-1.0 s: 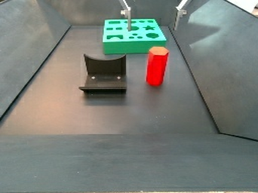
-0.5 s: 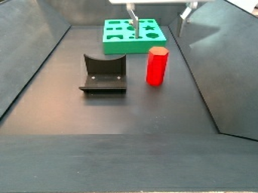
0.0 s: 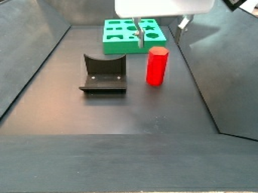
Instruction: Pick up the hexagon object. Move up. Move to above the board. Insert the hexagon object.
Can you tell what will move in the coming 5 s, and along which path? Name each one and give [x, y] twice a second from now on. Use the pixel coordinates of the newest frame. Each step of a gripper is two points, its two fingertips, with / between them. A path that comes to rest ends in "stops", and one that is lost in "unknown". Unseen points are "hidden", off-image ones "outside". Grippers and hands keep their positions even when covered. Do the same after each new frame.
red hexagonal peg: [157, 66] [157, 66] [158, 66] [158, 66] [158, 65] [160, 59] [162, 43] [164, 19] [164, 6] [163, 2] hidden
gripper: [143, 46]/[174, 43] [144, 56]/[171, 51] [144, 67]/[168, 62] [151, 67]/[162, 64] [152, 67]/[162, 64] [153, 59]/[164, 56] [154, 43]/[166, 41] [155, 16]/[169, 16] outside outside outside

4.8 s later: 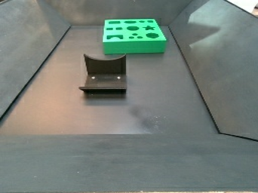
red hexagonal peg: hidden hidden hidden hidden [150, 5] [152, 10] [154, 15] [155, 20] stops
gripper: outside outside outside outside outside [145, 7]/[156, 7] [148, 13]/[158, 12] [149, 18]/[159, 18] [149, 20]/[158, 20] stops

